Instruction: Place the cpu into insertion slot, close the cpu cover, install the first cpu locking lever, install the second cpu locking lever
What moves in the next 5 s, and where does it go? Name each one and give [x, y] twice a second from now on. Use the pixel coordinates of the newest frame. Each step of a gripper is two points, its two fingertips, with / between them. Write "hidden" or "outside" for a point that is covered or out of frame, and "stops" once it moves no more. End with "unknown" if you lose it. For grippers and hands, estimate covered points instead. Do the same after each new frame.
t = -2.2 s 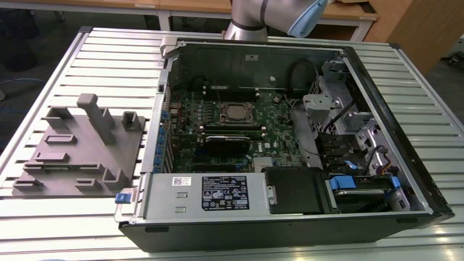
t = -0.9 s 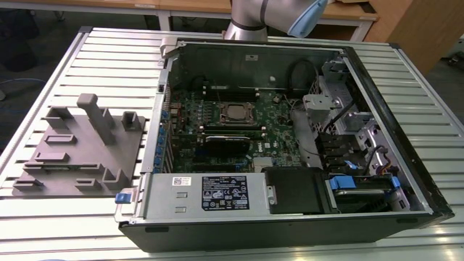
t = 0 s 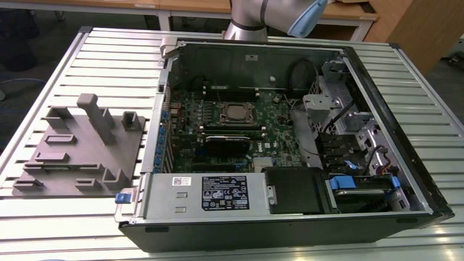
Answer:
gripper: outside outside outside outside outside outside outside [233, 0]/[233, 0] [233, 1]/[233, 1] stops

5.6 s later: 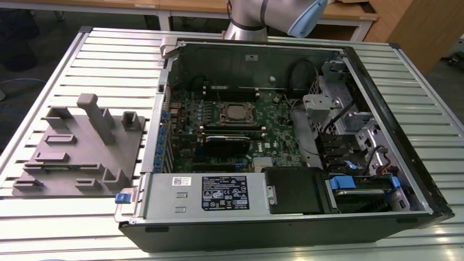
gripper: [233, 6]/[233, 6] [233, 8]/[233, 8] [233, 9]/[233, 9] [233, 9]/[233, 9] [233, 10]/[233, 10] [233, 12]/[233, 12] [233, 13]/[232, 13] [233, 14]/[232, 14] stops

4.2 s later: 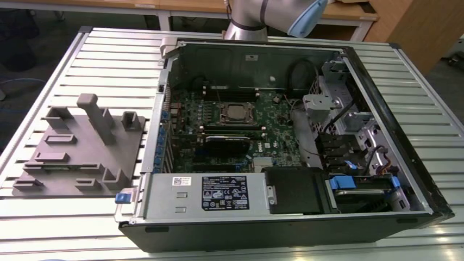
gripper: [232, 15]/[232, 15] [232, 17]/[232, 17] [232, 18]/[232, 18] [232, 19]/[232, 19] [232, 20]/[232, 20] [232, 21]/[232, 21] [232, 22]/[232, 22] stops

